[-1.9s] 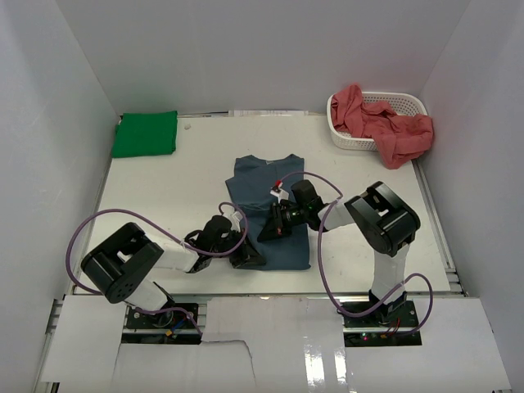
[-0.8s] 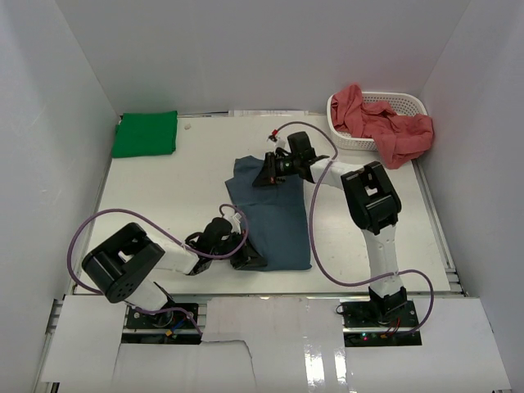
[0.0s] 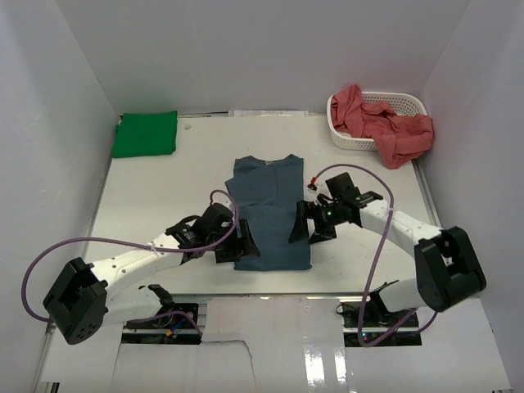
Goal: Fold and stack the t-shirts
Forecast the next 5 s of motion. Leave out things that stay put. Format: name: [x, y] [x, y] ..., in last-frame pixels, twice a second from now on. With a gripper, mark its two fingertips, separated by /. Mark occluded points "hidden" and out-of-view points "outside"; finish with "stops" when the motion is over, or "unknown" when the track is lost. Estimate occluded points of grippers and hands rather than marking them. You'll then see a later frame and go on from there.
robot's left gripper: [241, 258]/[260, 254] [231, 276]/[250, 269] [234, 272]/[252, 263] [230, 269]/[248, 260] [235, 271]/[250, 262] [237, 273]/[248, 264] [238, 273]/[246, 265] [236, 271]/[242, 264] [239, 267]/[241, 264] [240, 264]/[240, 264] [233, 264]/[233, 264]
robot's right gripper: [289, 240]/[308, 242] [297, 266]/[315, 270] [294, 263]/[308, 268] [304, 268]/[304, 268] [304, 267]/[304, 267] [304, 267]/[304, 267] [304, 267]/[304, 267] [304, 266]/[304, 266] [304, 265]/[304, 265] [304, 266]/[304, 266] [302, 256]/[302, 256]

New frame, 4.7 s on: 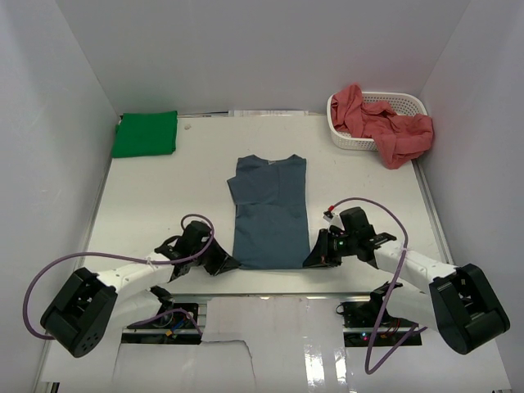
blue t-shirt: [270, 213] [267, 210] [267, 204] [267, 197] [268, 188] [269, 181] [270, 177] [272, 173] [275, 167] [277, 162] [279, 158]
robot's left gripper: [238, 265]/[238, 265] [232, 259]/[232, 259] [233, 244]/[233, 244] [234, 222]/[234, 222] [238, 192]/[238, 192] [242, 175]/[242, 175] [242, 163]/[242, 163] [247, 157]/[247, 157] [252, 143]/[252, 143] [255, 137]/[255, 137] [261, 125]/[261, 125]
robot's right gripper: [304, 264]/[304, 264] [301, 253]/[301, 253] [297, 242]/[297, 242] [294, 227]/[294, 227] [291, 201]/[291, 201] [291, 190]/[291, 190] [293, 179]/[293, 179] [296, 174]/[296, 174] [302, 160]/[302, 160] [305, 152]/[305, 152] [311, 147]/[311, 147]

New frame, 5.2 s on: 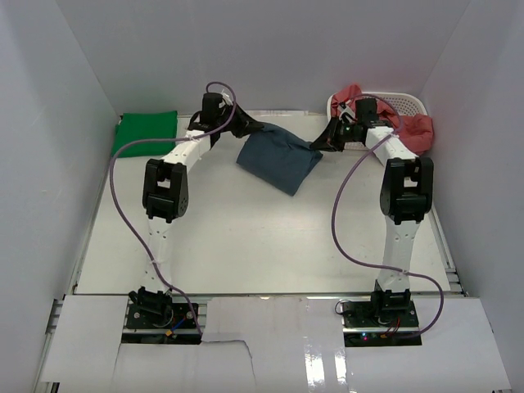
blue t-shirt: [279, 158] [280, 160] [282, 158] [278, 163] [275, 178] [272, 219] [272, 235] stops
robot's left gripper: [262, 126]/[262, 126] [262, 141]/[262, 141] [262, 137]/[262, 137] [256, 151]/[256, 151] [252, 171]/[252, 171] [249, 212]/[249, 212] [244, 223]/[244, 223] [247, 215]/[247, 215] [246, 213]/[246, 213] [238, 212]/[253, 202] [246, 195]/[256, 190]
robot's right gripper: [311, 147]/[311, 147] [311, 148]/[311, 148] [313, 147]/[313, 147] [308, 151]/[308, 151] [299, 162]/[299, 162] [299, 206]/[299, 206] [305, 226]/[305, 226] [305, 221]/[305, 221] [307, 219]/[307, 219] [304, 212]/[316, 213] [297, 212]/[300, 212]

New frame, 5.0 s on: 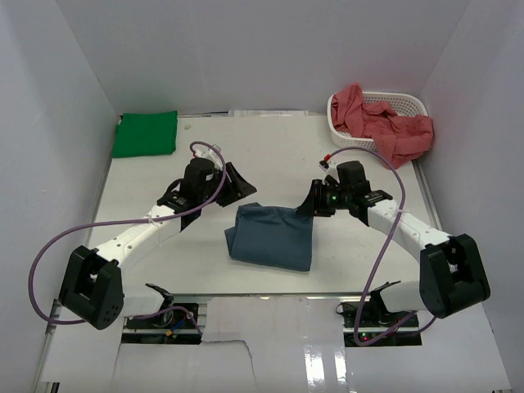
robot's left gripper: [246, 195]/[256, 190] [257, 232]/[257, 232] [260, 241]/[260, 241] [261, 247]/[261, 247] [256, 250]/[256, 250] [253, 250]/[253, 250] [258, 220]/[258, 220] [261, 226]/[261, 226] [243, 220]/[243, 220] [232, 202]/[232, 202] [217, 224]/[230, 218]
robot's right gripper: [297, 212]/[300, 213] [275, 225]/[275, 225] [264, 234]/[264, 234] [262, 231]/[262, 231] [257, 217]/[257, 217] [260, 191]/[260, 191] [275, 229]/[275, 229] [277, 248]/[277, 248] [282, 257]/[282, 257] [282, 257]/[282, 257] [281, 253]/[282, 253]

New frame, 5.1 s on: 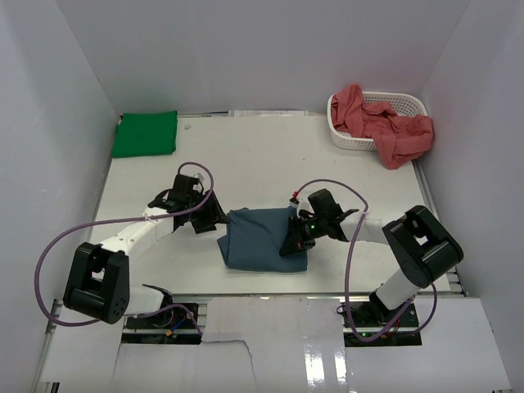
blue t-shirt: [265, 240] [265, 240] [266, 240] [268, 240] [271, 237] [245, 206] [231, 170] [215, 145] [198, 132] [171, 127] [169, 122]
robot's left gripper: [216, 227]/[229, 221] [211, 238]/[226, 232] [224, 236]/[238, 230] [234, 236]/[241, 232] [246, 232]/[246, 232] [217, 199]/[217, 199] [209, 159]/[209, 159] [195, 136]/[195, 136] [178, 121]/[178, 121] [148, 120]/[148, 120] [150, 110]/[150, 110]
robot's right gripper: [280, 252]/[282, 252] [274, 246]/[283, 246] [272, 232]/[281, 232] [273, 234]/[282, 233] [276, 230]/[286, 230] [282, 228]/[291, 227] [283, 229]/[293, 228] [286, 233]/[295, 232] [284, 231]/[294, 231] [283, 231]/[293, 232] [279, 234]/[290, 235]

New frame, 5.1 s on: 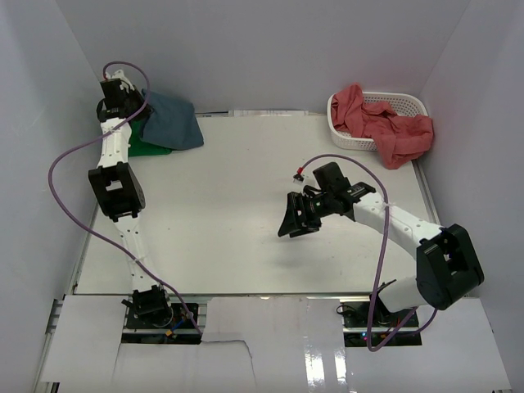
blue t-shirt: [169, 121] [170, 116] [161, 110] [156, 114] [156, 121] [154, 125] stops
robot's left gripper: [152, 109]/[152, 109] [156, 100]/[156, 100] [150, 93]/[150, 93] [138, 100]/[138, 100] [134, 107]/[134, 107] [126, 121]/[126, 121] [125, 132]/[127, 130] [111, 125]/[125, 118] [136, 108]/[149, 105] [137, 122]/[154, 120] [129, 130]/[150, 125]
robot's right gripper: [278, 234]/[289, 235] [278, 237]/[288, 238] [277, 239]/[288, 240] [277, 239]/[288, 240] [273, 235]/[284, 236] [268, 231]/[279, 233] [267, 234]/[279, 237] stops

